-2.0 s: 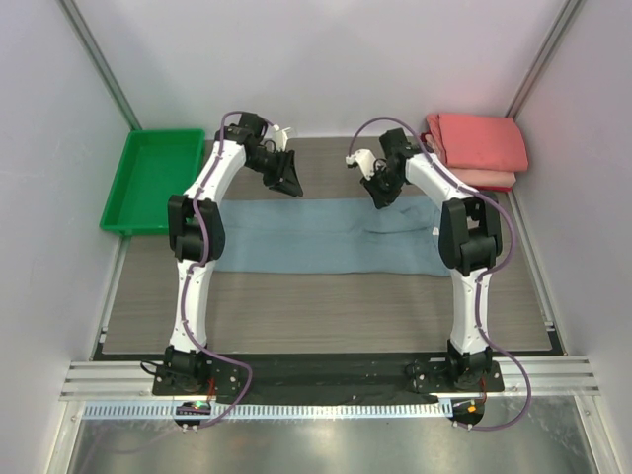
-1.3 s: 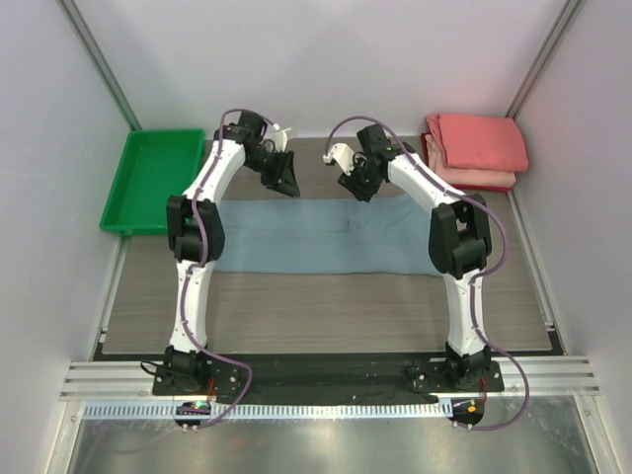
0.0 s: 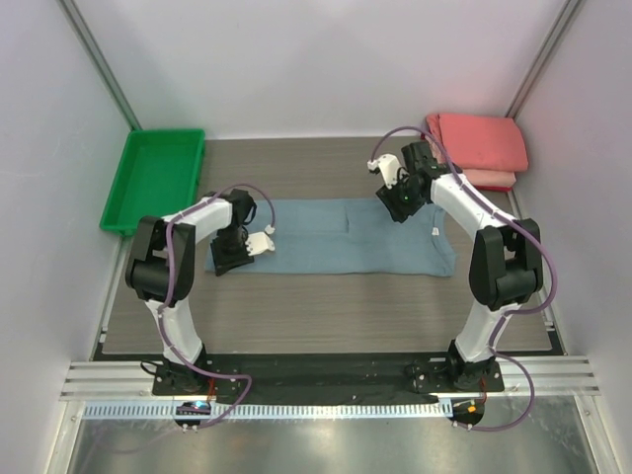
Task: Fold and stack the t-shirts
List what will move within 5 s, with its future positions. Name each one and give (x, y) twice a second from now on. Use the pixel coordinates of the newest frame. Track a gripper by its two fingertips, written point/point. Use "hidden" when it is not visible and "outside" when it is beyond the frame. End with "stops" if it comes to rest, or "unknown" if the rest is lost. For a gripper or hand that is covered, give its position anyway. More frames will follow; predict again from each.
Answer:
robot's left gripper: (217, 267)/(219, 275) (217, 269)/(217, 269) (217, 269)/(217, 269) (218, 270)/(218, 270) (219, 270)/(219, 270) (220, 270)/(220, 270) (221, 275)/(221, 275) (220, 289)/(220, 289) stops
robot's right gripper: (395, 219)/(405, 209) (409, 198)/(420, 190) (396, 189)/(405, 183) (366, 207)/(371, 201) (368, 207)/(372, 203) (367, 205)/(369, 203) (366, 193)/(373, 184) (365, 198)/(371, 190) (339, 206)/(344, 199) (338, 214)/(342, 209) (334, 213)/(335, 211)

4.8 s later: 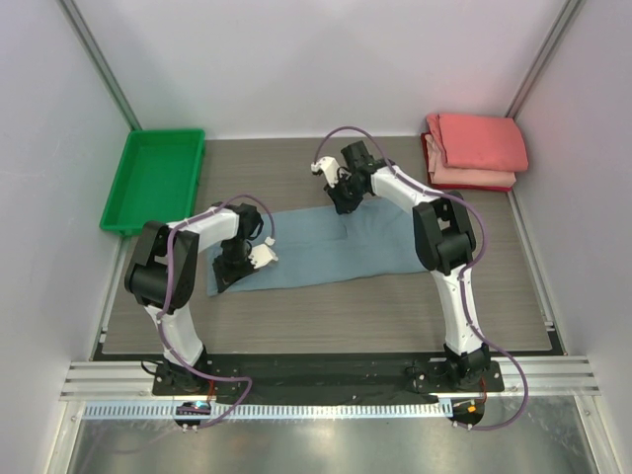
blue-grey t-shirt: (332, 244) (332, 244) (332, 244) (332, 244) (332, 244) (332, 244) (332, 245) (333, 246) (336, 260) (334, 269) (316, 258)
robot's left gripper: (222, 292)/(222, 292) (222, 292)/(222, 292) (223, 292)/(223, 292) (224, 292)/(224, 292) (224, 291)/(224, 291) (225, 291)/(225, 291) (225, 291)/(225, 291) (223, 292)/(223, 292) (256, 330)/(256, 330) (279, 349)/(279, 349) (319, 356)/(319, 356)
robot's right gripper: (337, 213)/(338, 212) (329, 208)/(330, 206) (332, 211)/(335, 206) (334, 209)/(336, 206) (336, 215)/(338, 212) (337, 214)/(337, 213) (334, 202)/(336, 199) (349, 189)/(355, 182) (399, 206)/(404, 203) (389, 217)/(394, 214) (335, 183)/(340, 178)

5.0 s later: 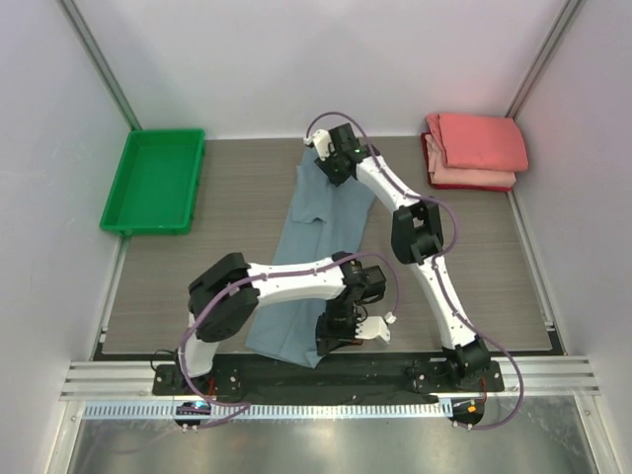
robot's left gripper: (322, 356)/(322, 356) (359, 325)/(358, 335) (324, 344)/(324, 346) (329, 344)/(329, 346) (342, 329)/(343, 332) (316, 243)/(325, 272) (257, 277)/(275, 274) (258, 329)/(274, 321) (262, 340)/(274, 334) (265, 342)/(275, 338) (274, 337)/(274, 337)
robot's right gripper: (332, 182)/(337, 177) (330, 173)/(339, 165) (340, 166)/(350, 158) (337, 177)/(347, 170) (333, 168)/(343, 161) (358, 130)/(376, 123) (362, 265)/(376, 267) (361, 325)/(374, 329) (351, 335)/(365, 340) (352, 338)/(364, 342) (354, 340)/(362, 344)

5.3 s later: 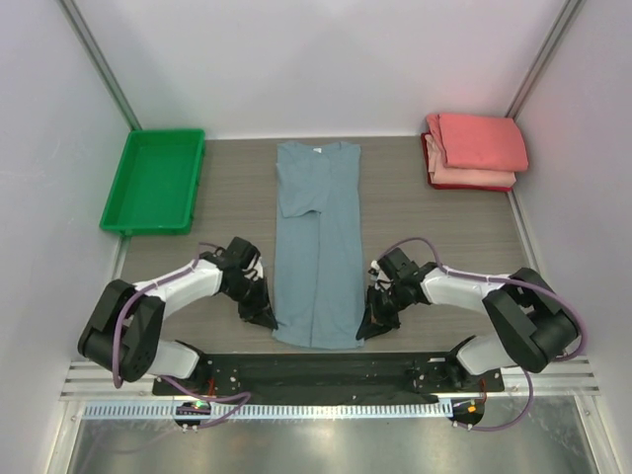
blue-grey t-shirt: (318, 246) (319, 221) (319, 213) (319, 207) (319, 206) (319, 206) (319, 206) (319, 206) (319, 206) (321, 204) (325, 210)
robot's left gripper: (276, 326)/(276, 326) (282, 244)/(282, 244) (280, 230)/(280, 230) (286, 217)/(286, 217) (261, 215)/(278, 209) (267, 268)/(278, 260) (274, 270)/(285, 261) (279, 268)/(284, 264) (283, 266)/(285, 264) (283, 259)/(283, 259) (280, 234)/(280, 234)
robot's right gripper: (359, 337)/(360, 337) (358, 263)/(358, 263) (358, 238)/(359, 239) (353, 220)/(353, 220) (366, 211)/(378, 216) (369, 260)/(379, 269) (363, 263)/(372, 272) (362, 261)/(367, 267) (361, 261)/(364, 265) (363, 261)/(363, 261) (371, 252)/(372, 252)

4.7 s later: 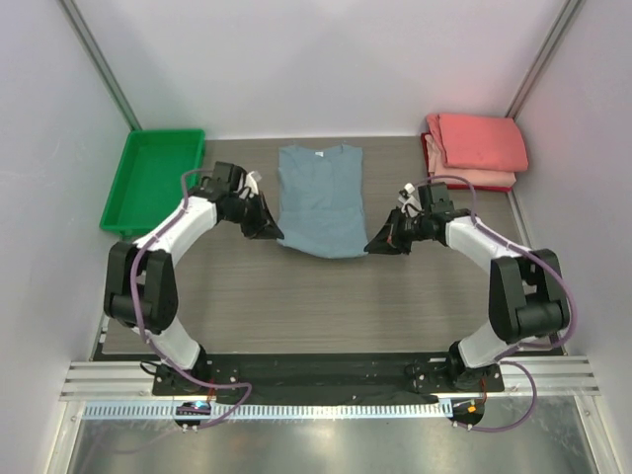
blue-grey t-shirt: (322, 203) (325, 211) (324, 206) (323, 196) (323, 196) (322, 196) (323, 195) (332, 190) (365, 178) (409, 162) (447, 137)
robot's left gripper: (283, 237)/(283, 237) (279, 239)/(279, 239) (289, 193)/(289, 193) (280, 164)/(293, 162) (293, 167)/(300, 166) (302, 209)/(307, 205) (304, 212)/(309, 209) (308, 213)/(314, 210) (304, 194)/(310, 192) (311, 196)/(318, 195) (319, 201)/(326, 199)
robot's right gripper: (366, 250)/(366, 251) (374, 254)/(375, 255) (370, 194)/(370, 195) (356, 162)/(367, 167) (362, 187)/(375, 196) (356, 196)/(369, 208) (338, 190)/(349, 202) (341, 198)/(342, 198) (382, 160)/(384, 160) (418, 148)/(421, 147) (460, 121)/(463, 120)

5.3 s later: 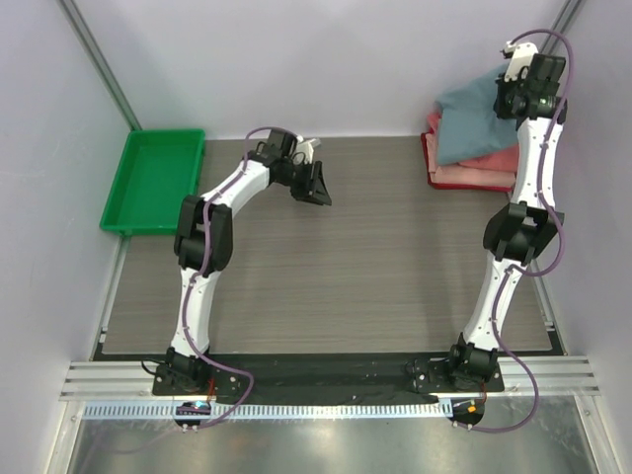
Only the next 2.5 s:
blue-grey t-shirt: (476, 119) (480, 111) (478, 127) (479, 131) stops
robot's left gripper: (325, 204)/(332, 203) (329, 208)/(336, 208) (331, 213)/(338, 213) (331, 215)/(339, 215) (307, 186)/(330, 190) (255, 151)/(287, 159)
robot's right gripper: (494, 106)/(497, 105) (498, 96)/(501, 96) (494, 120)/(496, 119) (492, 121)/(523, 115) (445, 117)/(482, 109) (384, 175)/(418, 171)

